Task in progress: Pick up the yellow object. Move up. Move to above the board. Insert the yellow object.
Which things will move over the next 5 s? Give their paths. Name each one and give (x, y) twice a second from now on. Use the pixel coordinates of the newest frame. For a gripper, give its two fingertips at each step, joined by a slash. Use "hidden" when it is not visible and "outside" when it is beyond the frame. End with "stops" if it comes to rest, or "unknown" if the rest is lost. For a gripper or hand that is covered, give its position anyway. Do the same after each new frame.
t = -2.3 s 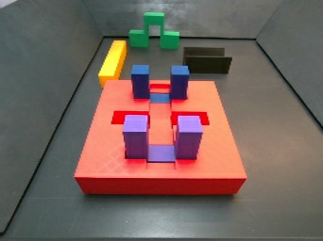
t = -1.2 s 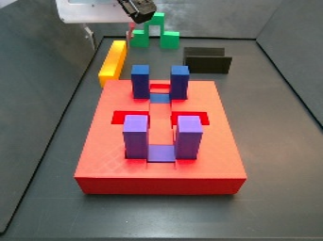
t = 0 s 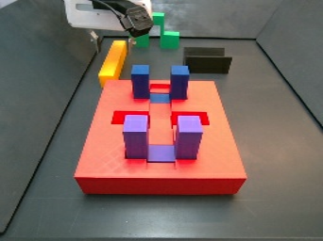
yellow bar: (113, 62) (113, 62) (113, 62) (113, 62) (113, 62) (115, 61) (115, 54) (113, 39) (112, 27) hidden hidden
gripper: (129, 53)/(99, 51) (134, 57)/(105, 55) (130, 60)/(101, 58) (128, 64)/(99, 60) (122, 62)/(109, 60) (124, 61)/(111, 60) (124, 61)/(110, 60) (124, 51)/(111, 50) (118, 10)/(102, 9) outside outside

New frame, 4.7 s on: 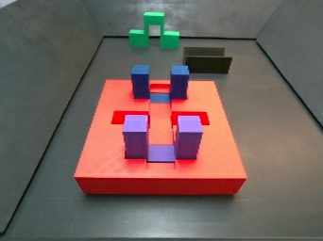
yellow bar: hidden hidden hidden (160, 6) (164, 43) (164, 67) (162, 84) (165, 90) (164, 92) (161, 98) (161, 107)
gripper: outside outside outside outside (181, 31)/(152, 28) (180, 66)/(153, 65) (172, 80)/(144, 81) (177, 78)/(149, 78) (175, 79)/(149, 79) (171, 85)/(146, 85) (175, 94)/(150, 93)

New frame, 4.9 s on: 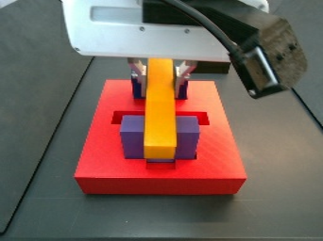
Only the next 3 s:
yellow bar: (160, 106) (165, 115) (164, 116) (164, 117) (163, 119) (164, 122) (164, 126)
gripper: (171, 92)/(147, 92) (176, 102)/(152, 100) (173, 110)/(150, 107) (174, 110)/(151, 106) (172, 109)/(149, 106) (172, 112)/(150, 110) (171, 113)/(150, 111)

